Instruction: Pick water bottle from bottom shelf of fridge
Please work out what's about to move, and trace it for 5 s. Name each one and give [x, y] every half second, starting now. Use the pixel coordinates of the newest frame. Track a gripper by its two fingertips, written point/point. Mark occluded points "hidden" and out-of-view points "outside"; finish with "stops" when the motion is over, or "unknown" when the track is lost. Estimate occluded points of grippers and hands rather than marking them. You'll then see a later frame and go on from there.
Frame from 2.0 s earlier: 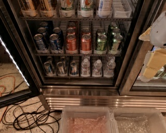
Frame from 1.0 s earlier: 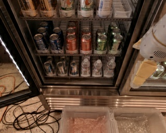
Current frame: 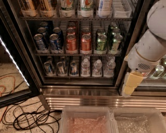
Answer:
robot gripper with yellow fingers: [125, 59]/[126, 95] [119, 71]/[115, 105] [114, 79]/[108, 109] [112, 82]/[103, 109] [110, 83]/[100, 106] [109, 83]/[97, 103] [109, 82]/[95, 99] [108, 81]/[95, 98] [105, 78]/[92, 94] [103, 75]/[89, 88] [103, 72]/[88, 83]

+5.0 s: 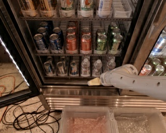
robot gripper with yellow fingers: [103, 72]/[88, 83] [102, 71]/[88, 82] [104, 68]/[89, 78] [107, 66]/[93, 74] [108, 65]/[94, 72] [109, 65]/[94, 72] [107, 68]/[92, 74] [104, 71]/[88, 77] [100, 74]/[85, 81] [102, 72]/[86, 77] [102, 71]/[87, 74]

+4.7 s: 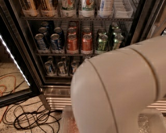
robot gripper with yellow fingers: [102, 71]/[87, 75] [102, 70]/[87, 74] [103, 70]/[88, 73] [104, 70]/[89, 72] [104, 69]/[89, 71] [104, 68]/[90, 71] [104, 67]/[90, 69] [104, 66]/[90, 68] [104, 66]/[91, 68] [103, 66]/[92, 67] [102, 66]/[93, 67]

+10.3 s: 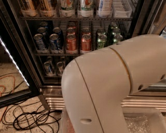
clear plastic water bottle: hidden hidden hidden hidden hidden hidden hidden hidden [102, 85] [100, 92] [99, 95]
robot gripper with yellow fingers: [102, 66]/[95, 67] [103, 67]/[95, 68] [102, 66]/[95, 67] [102, 66]/[94, 66] [102, 68]/[94, 68] [102, 72]/[95, 70] [103, 77]/[96, 74] [105, 81]/[98, 77] [106, 85]/[99, 80] [105, 92]/[98, 86] [104, 95]/[98, 89]

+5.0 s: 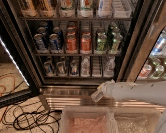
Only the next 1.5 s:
clear plastic water bottle: [99, 95] [98, 100] [93, 110] [88, 118]
robot gripper with yellow fingers: [104, 95]/[98, 89] [104, 101]/[97, 94] [100, 112]/[93, 103] [95, 120]/[88, 110]

